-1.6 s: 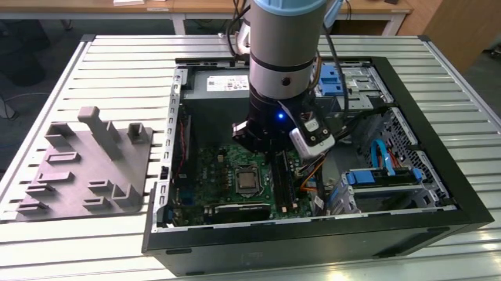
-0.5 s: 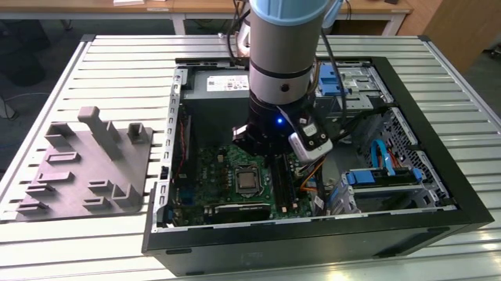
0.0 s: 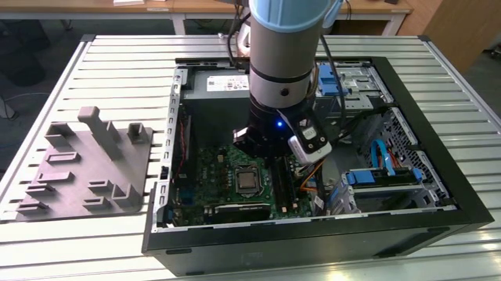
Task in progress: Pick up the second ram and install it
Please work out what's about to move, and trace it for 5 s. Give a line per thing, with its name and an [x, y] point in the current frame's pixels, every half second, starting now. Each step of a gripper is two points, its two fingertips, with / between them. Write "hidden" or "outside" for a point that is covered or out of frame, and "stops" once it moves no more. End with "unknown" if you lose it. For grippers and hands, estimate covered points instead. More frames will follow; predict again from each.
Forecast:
gripper: [270, 168]/[268, 168] [273, 169]/[271, 170] [277, 171]/[275, 171] [277, 172]/[276, 172] [278, 172]/[276, 172] [279, 173]/[277, 173] [280, 174]/[278, 174] stops

